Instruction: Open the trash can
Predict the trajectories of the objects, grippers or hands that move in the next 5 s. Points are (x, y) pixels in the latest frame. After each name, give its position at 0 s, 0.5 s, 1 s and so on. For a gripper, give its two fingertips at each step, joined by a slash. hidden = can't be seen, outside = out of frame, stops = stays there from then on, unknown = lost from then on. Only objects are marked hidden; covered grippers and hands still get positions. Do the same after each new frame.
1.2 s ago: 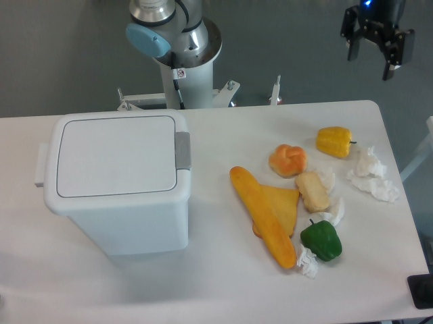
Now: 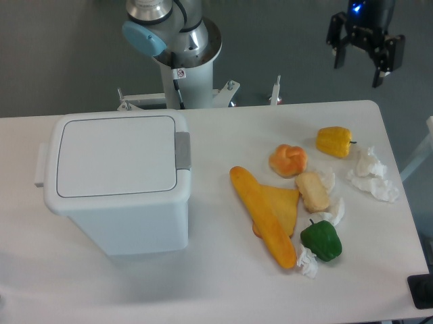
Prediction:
gripper: (376, 83)/(341, 66) (351, 102)/(307, 88) (324, 117)/(277, 109) (302, 133)/(253, 129) (284, 138)/(236, 135) (262, 153)/(215, 150) (246, 161)/(198, 157) (243, 161)/(196, 156) (239, 162)/(192, 157) (235, 162)/(189, 157) (234, 161)/(188, 156)

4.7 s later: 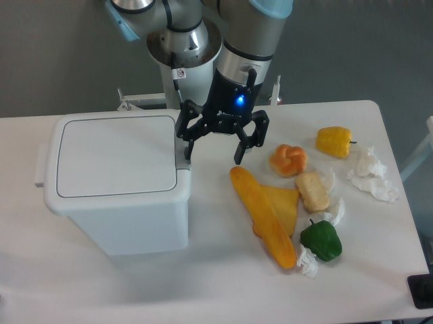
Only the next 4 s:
white trash can lid: (116, 156) (116, 156) (116, 156) (116, 156) (98, 149) (66, 138) (51, 132) stops
gripper: (235, 161)/(188, 156) (234, 161)/(188, 156) (234, 162)/(188, 157) (234, 162)/(188, 157) (234, 161)/(188, 157) (237, 160)/(191, 155) (256, 147)/(207, 142) (283, 140)/(234, 137) (303, 134)/(254, 131)

